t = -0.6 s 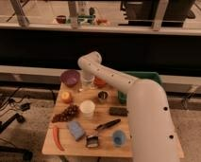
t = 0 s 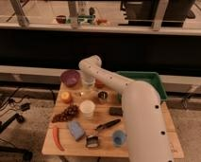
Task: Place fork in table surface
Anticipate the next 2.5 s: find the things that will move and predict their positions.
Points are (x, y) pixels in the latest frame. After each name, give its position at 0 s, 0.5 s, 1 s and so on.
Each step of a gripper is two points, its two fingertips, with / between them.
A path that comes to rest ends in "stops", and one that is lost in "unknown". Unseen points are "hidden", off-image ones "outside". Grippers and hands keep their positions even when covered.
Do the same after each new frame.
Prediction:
silver metal fork: (86, 94) (87, 94) (87, 95) (87, 95) (87, 97) (86, 99)
robot's right gripper: (85, 94)/(85, 92) (86, 95)/(85, 93) (86, 96)/(85, 93) (88, 100)/(84, 89) stops

